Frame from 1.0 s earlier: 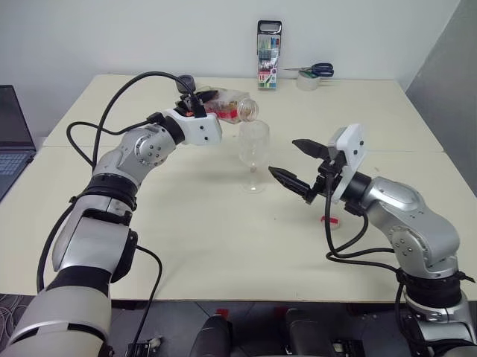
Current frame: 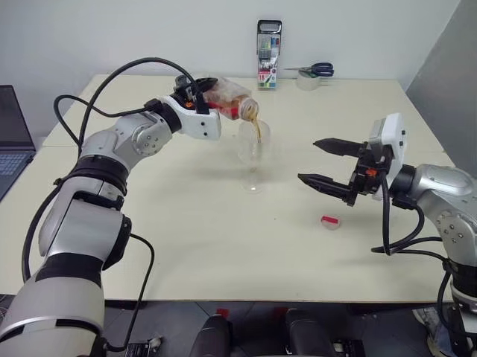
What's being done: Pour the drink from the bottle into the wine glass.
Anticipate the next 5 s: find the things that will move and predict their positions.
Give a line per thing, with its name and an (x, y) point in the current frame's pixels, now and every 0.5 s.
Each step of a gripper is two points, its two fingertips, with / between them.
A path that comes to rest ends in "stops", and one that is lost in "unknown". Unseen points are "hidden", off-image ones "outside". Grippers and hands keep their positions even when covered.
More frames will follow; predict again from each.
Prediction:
clear plastic bottle with red stripe: (222, 96) (219, 97) (220, 95) (219, 95) (218, 96) (219, 96) (204, 109) (164, 139) (151, 157) stops
left gripper: (218, 80)/(210, 106) (215, 81)/(206, 107) (215, 78)/(207, 105) (215, 78)/(207, 105) (214, 79)/(206, 105) (214, 80)/(208, 106) (195, 99)/(199, 119) (149, 140)/(173, 147) (135, 166)/(169, 167) (134, 174)/(175, 176) (130, 182)/(175, 185)
right gripper: (313, 143)/(297, 175) (310, 145)/(294, 177) (306, 148)/(290, 179) (305, 149)/(289, 181) (305, 149)/(290, 181) (305, 147)/(289, 179) (294, 148)/(276, 182) (267, 162)/(250, 196) (254, 171)/(239, 204) (258, 175)/(243, 207) (269, 175)/(250, 203)

